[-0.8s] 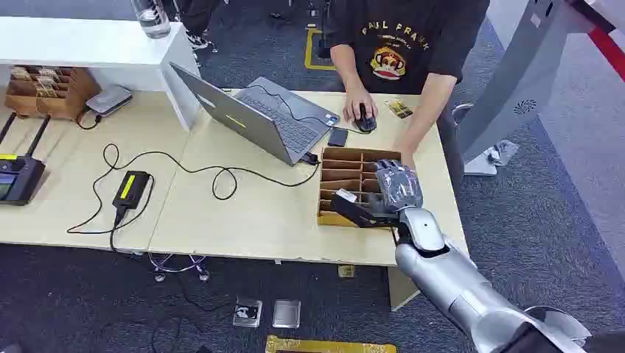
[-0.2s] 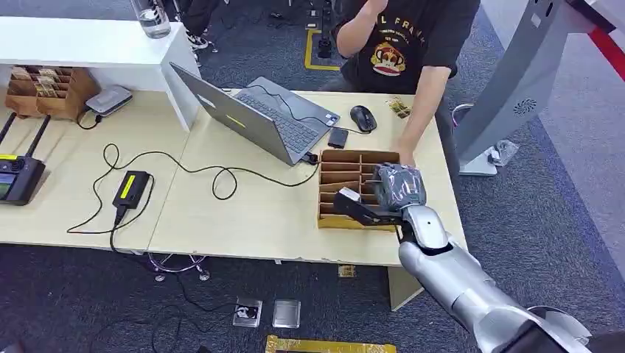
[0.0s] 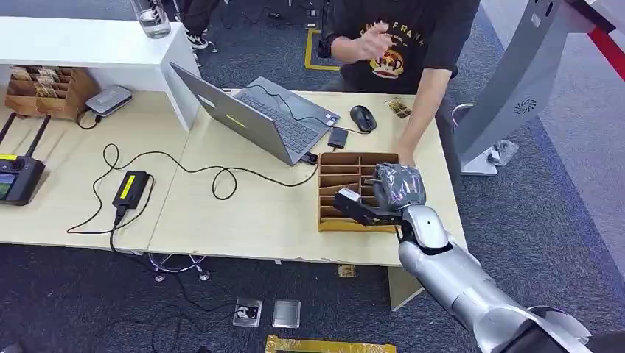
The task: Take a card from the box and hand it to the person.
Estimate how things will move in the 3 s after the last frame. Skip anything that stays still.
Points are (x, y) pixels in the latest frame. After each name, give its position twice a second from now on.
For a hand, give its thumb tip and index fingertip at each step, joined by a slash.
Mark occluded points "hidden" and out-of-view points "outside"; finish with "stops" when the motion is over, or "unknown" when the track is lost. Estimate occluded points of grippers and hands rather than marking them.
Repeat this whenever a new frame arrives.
small card: (375, 182) (375, 182) (371, 163) (372, 140) (372, 128) stops
five-fingered robot hand: (375, 186)/(375, 176) (375, 186)/(375, 176) (371, 166)/(372, 157) (370, 144)/(373, 134) (370, 132)/(373, 121) stops
human hand on the left: (386, 26)/(393, 41) (375, 115)/(363, 118) stops
human hand on the right: (396, 160)/(406, 176) (394, 159)/(406, 176) (388, 108)/(406, 145) (372, 105)/(384, 130) (368, 109)/(375, 127) (379, 119)/(382, 137) (383, 120)/(385, 138)

